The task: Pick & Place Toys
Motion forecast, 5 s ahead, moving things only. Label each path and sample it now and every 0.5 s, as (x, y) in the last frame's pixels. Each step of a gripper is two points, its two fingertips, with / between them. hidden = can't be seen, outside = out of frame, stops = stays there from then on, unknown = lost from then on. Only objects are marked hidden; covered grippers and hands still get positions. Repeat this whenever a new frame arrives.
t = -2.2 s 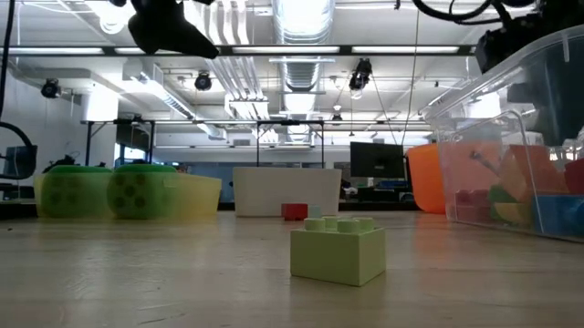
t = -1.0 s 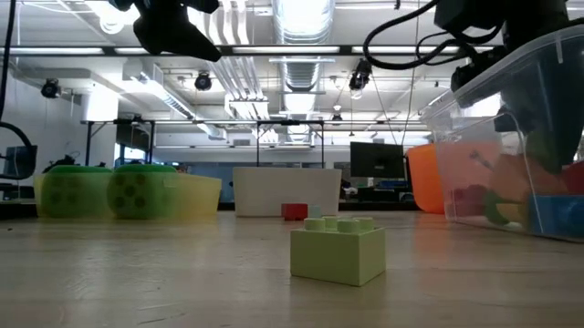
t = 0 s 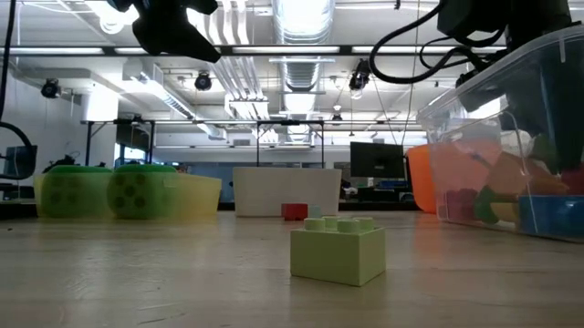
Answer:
green toy: (546, 155) (546, 156) (551, 161) (569, 176) stops
robot's left gripper: (218, 58)/(212, 12) (218, 58)/(212, 12) (218, 58)/(212, 12) (218, 58)/(212, 12) (221, 57)/(223, 1) (242, 69)/(238, 0) (204, 90)/(197, 47) (171, 46)/(156, 17) (133, 66)/(118, 44) (134, 51)/(118, 22) (134, 51)/(118, 22)
robot's right gripper: (571, 169)/(562, 174) (570, 170)/(561, 175) (578, 167)/(569, 174) (580, 154)/(570, 163) (547, 102)/(541, 114) (523, 55)/(520, 68) (496, 4)/(486, 28) outside (353, 33)/(333, 49) (385, 150)/(342, 152) (363, 203)/(311, 193)

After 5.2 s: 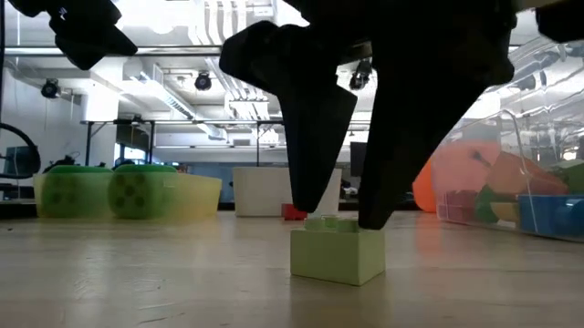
light green building block: (338, 251) (337, 251) (333, 249) (351, 217) (413, 162) (476, 108) (511, 106) (529, 150) (532, 157) (536, 163) (540, 169)
robot's right gripper: (366, 220)/(312, 207) (368, 241)/(311, 224) (372, 270)/(323, 252) (380, 227)/(343, 218) outside/(375, 3) (479, 30)/(468, 41) (520, 114)/(508, 118) (539, 161)/(525, 162) (532, 162)/(520, 163) (535, 156)/(524, 156) (544, 165)/(534, 164)

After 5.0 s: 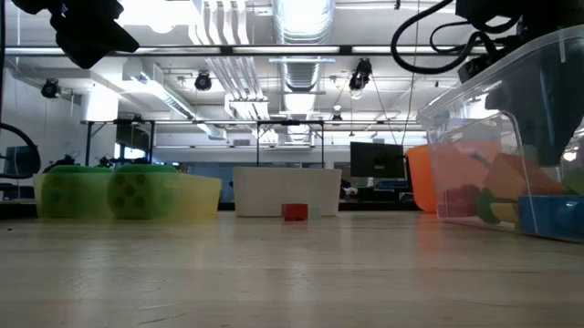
robot's left gripper: (136, 47)/(120, 16) (137, 46)/(121, 15) (137, 46)/(121, 15) (137, 45)/(121, 14) (176, 57)/(179, 30) (177, 65)/(178, 41) (137, 84)/(130, 69) (107, 76)/(96, 63) (93, 79)/(80, 66) stops
robot's right gripper: (544, 165)/(534, 164) (540, 183)/(528, 181) (550, 187)/(529, 183) (558, 188)/(527, 182) (558, 117)/(536, 123) (473, 32)/(492, 52) (338, 85)/(372, 90) (287, 141)/(325, 140) (280, 185)/(319, 180) (266, 204)/(309, 204) (263, 210)/(304, 211)

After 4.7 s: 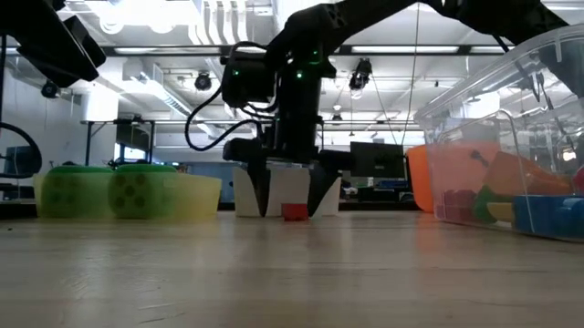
red building block: (295, 211) (295, 211) (318, 190) (381, 125) (444, 61) (494, 35) (516, 87) (539, 139) (544, 157) stops
robot's left gripper: (94, 77)/(80, 63) (94, 77)/(80, 63) (94, 77)/(80, 63) (96, 72)/(83, 58) (97, 71)/(83, 57) (101, 71)/(88, 57) stops
robot's right gripper: (264, 211)/(307, 211) (272, 213)/(303, 213) (288, 220)/(303, 219) (300, 172)/(313, 170) (374, 56)/(377, 60) (504, 43)/(498, 50) (550, 119)/(538, 122) (548, 150)/(537, 151) (541, 171)/(532, 171) (543, 170)/(533, 172) (549, 169)/(536, 173)

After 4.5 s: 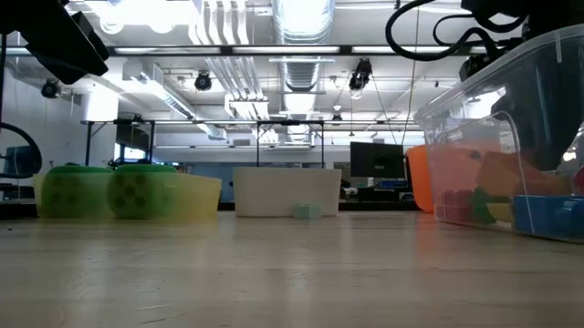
robot's left gripper: (104, 71)/(92, 57) (104, 71)/(92, 57) (104, 71)/(92, 57) (109, 71)/(98, 58) (136, 22)/(124, 3) (116, 36)/(101, 18) (109, 39)/(93, 21) (106, 48)/(90, 31) stops
robot's right gripper: (543, 170)/(533, 172) (550, 169)/(536, 172) (544, 142)/(533, 150) (500, 52)/(521, 78) (402, 31)/(430, 51) (322, 109)/(353, 113) (297, 172)/(326, 170) (289, 196)/(317, 193) (289, 210)/(317, 208) (292, 215)/(319, 213) (302, 214)/(313, 214)

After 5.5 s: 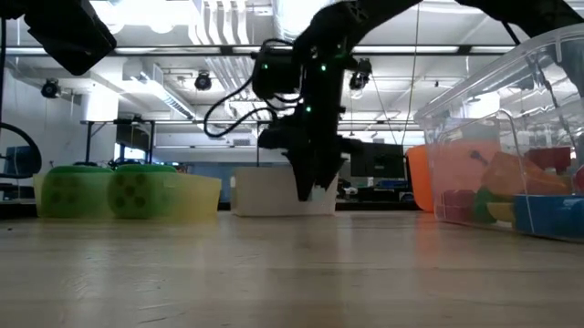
red building block: (549, 160) (549, 160) (549, 160) (549, 160) (549, 160) (548, 160) (550, 176) (550, 180) (556, 180) (563, 180) (564, 180)
pale teal building block: (314, 193) (353, 108) (404, 46) (501, 73) (531, 112) (513, 146) (515, 160) (516, 162) hidden hidden hidden
robot's left gripper: (105, 48)/(90, 31) (109, 45)/(94, 27) (110, 44)/(95, 27) (111, 39)/(97, 21) outside outside outside outside outside stops
robot's right gripper: (304, 198)/(314, 197) (324, 132)/(330, 133) (403, 31)/(405, 40) (521, 62)/(513, 69) (547, 126)/(534, 129) (515, 154)/(504, 155) (520, 168)/(507, 167) (522, 169)/(509, 169) (527, 168)/(507, 169) (525, 161)/(502, 164) (501, 123)/(485, 132)

